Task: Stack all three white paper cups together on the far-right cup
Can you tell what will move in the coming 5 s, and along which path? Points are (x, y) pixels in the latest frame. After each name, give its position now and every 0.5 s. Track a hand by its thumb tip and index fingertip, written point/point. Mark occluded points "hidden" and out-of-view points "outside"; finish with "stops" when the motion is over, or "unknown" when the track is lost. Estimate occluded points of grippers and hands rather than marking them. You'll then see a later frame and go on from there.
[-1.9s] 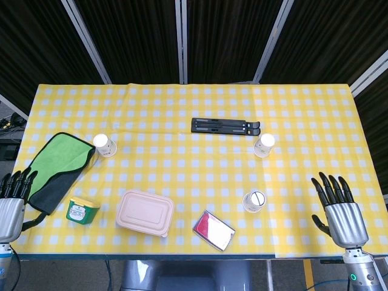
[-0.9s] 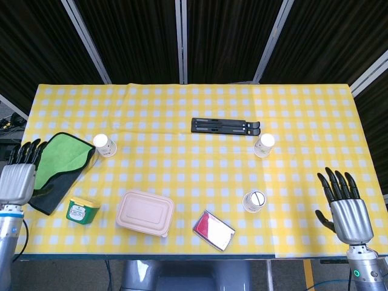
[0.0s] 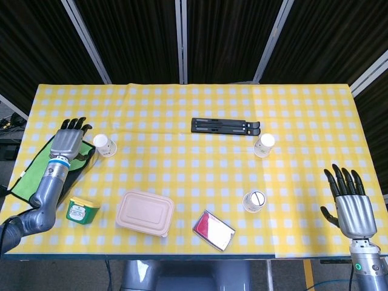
white paper cup: (105, 145) (105, 145) (113, 140) (150, 144) (199, 164) (209, 170) stops
left robot hand: (87, 156)/(92, 127) (98, 152)/(102, 130) (106, 146)/(111, 126) (142, 148)/(150, 131) (191, 167)/(203, 151) (194, 176)/(213, 146) (139, 174)/(151, 135) (82, 192)/(80, 151) (65, 198)/(59, 156) stops
right robot hand: (322, 207)/(325, 170) (323, 207)/(326, 169) (323, 207)/(327, 169) (328, 205)/(334, 167) (338, 202)/(347, 164) (339, 203)/(350, 165) (335, 203)/(343, 165) (307, 197)/(309, 161) (252, 193)/(246, 165) (218, 187)/(208, 163) (213, 179)/(204, 156)

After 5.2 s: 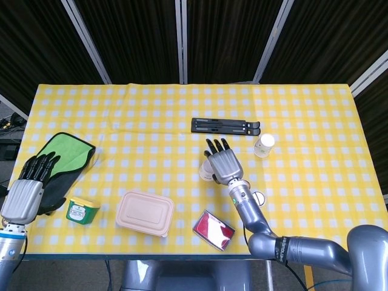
white paper cup: (209, 170) (210, 172) (210, 165) (237, 173) (255, 186) (259, 192) (261, 194) (258, 197) (256, 200) stops
right robot hand: (213, 176)/(206, 153) (213, 178)/(206, 158) (214, 173)/(206, 153) (241, 181)/(235, 159) (260, 193)/(253, 170) (265, 199)/(259, 175) (266, 201)/(261, 177) (265, 205)/(258, 180) (265, 208)/(258, 183) (265, 210)/(257, 184) (262, 211)/(255, 186)

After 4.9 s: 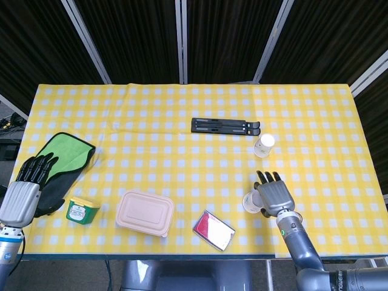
white paper cup: (255, 201) (254, 203) (250, 189) (251, 159) (262, 139) (271, 136) (270, 137) (273, 135) (270, 139) stops
white paper cup with black line: (254, 201) (253, 204) (249, 190) (250, 159) (261, 139) (270, 138) (268, 138) (272, 136) (269, 140) stops
right robot hand: (263, 210)/(255, 186) (261, 212)/(253, 188) (256, 199)/(250, 176) (257, 172)/(252, 148) (267, 151)/(264, 127) (276, 147)/(275, 124) (275, 148)/(273, 124) (279, 146)/(278, 123) (278, 153)/(276, 127) (275, 153)/(274, 119) (279, 155)/(278, 118)

